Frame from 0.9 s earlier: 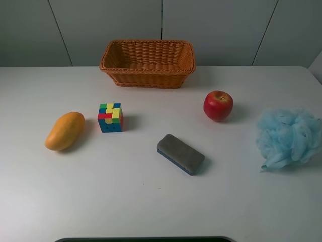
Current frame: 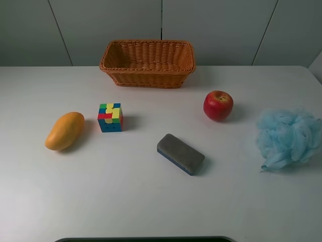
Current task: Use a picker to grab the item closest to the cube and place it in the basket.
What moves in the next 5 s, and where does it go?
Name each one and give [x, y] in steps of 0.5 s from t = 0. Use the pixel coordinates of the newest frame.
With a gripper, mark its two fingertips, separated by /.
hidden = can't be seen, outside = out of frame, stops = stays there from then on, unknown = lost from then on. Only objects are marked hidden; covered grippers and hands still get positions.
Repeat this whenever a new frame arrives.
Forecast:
yellow-orange mango: [65, 131] [65, 131] [65, 131] [65, 131] [65, 132] [61, 134] [38, 17] [95, 0] [127, 27] [144, 52] [145, 63]
black robot gripper: outside outside [59, 111]/[26, 110] [72, 128]/[44, 124] [77, 136]/[53, 129] [74, 140]/[50, 131] [58, 15]/[18, 11] outside [150, 56]/[144, 43] [151, 57]/[147, 44] [150, 54]/[148, 41]

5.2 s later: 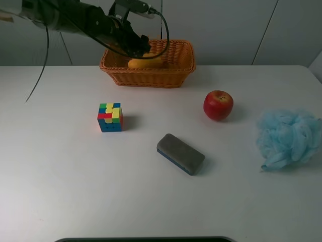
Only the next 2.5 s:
black robot gripper: [148, 51]/[146, 38] [133, 6]/[122, 4] outside outside outside outside

